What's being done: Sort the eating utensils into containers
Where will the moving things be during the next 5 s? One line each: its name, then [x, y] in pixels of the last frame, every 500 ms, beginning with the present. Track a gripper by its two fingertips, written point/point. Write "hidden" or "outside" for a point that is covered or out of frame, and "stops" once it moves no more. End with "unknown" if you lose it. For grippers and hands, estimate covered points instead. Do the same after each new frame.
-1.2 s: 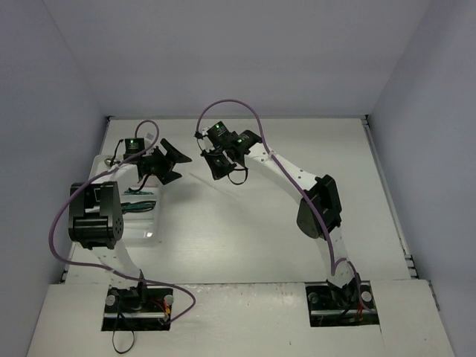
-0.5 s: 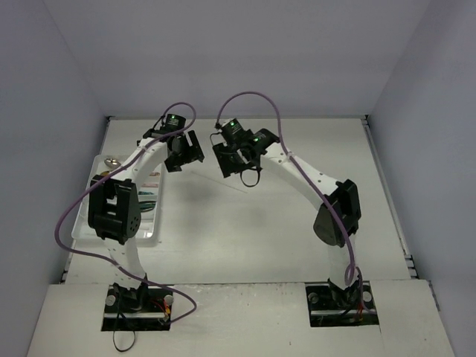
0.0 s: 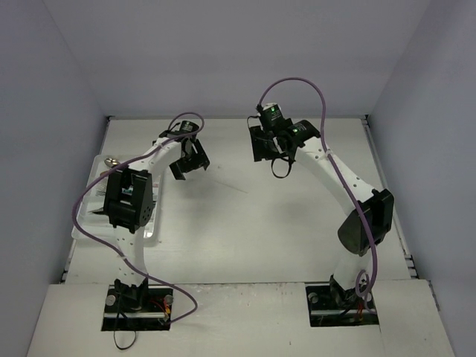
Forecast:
white chopstick: [219, 181] [219, 181] [219, 181] [218, 184] [216, 196] [210, 201] [213, 193] [190, 187] [157, 206] [134, 220] [126, 226]
robot's left gripper: [185, 178]/[203, 169] [189, 179]/[210, 168] [193, 178]/[212, 171] [193, 179]/[207, 176] [205, 182]/[209, 182] [212, 184]/[214, 184] [221, 170]/[222, 170] [203, 171]/[204, 173] [173, 201]/[173, 203] [161, 217]/[161, 219] [148, 223]/[148, 225]
robot's right gripper: [258, 157]/[272, 155] [259, 160]/[272, 158] [264, 160]/[276, 159] [268, 161]/[278, 160] [269, 162]/[278, 161] [270, 163]/[277, 162] [269, 164]/[275, 163] [275, 162]/[280, 161] [260, 164]/[287, 160] stops

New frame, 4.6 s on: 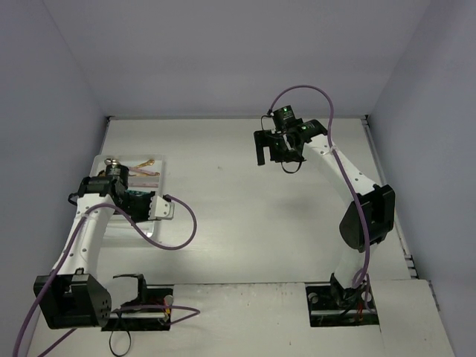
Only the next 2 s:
robot's left gripper: [161, 217]/[160, 219] [148, 223]/[148, 225] [137, 225]/[136, 227] [135, 207]/[132, 230] [160, 151]/[177, 164]
robot's right gripper: [259, 164]/[286, 161] [259, 164]/[286, 161] [259, 164]/[285, 161] [258, 163]/[285, 161] [264, 154]/[291, 151]

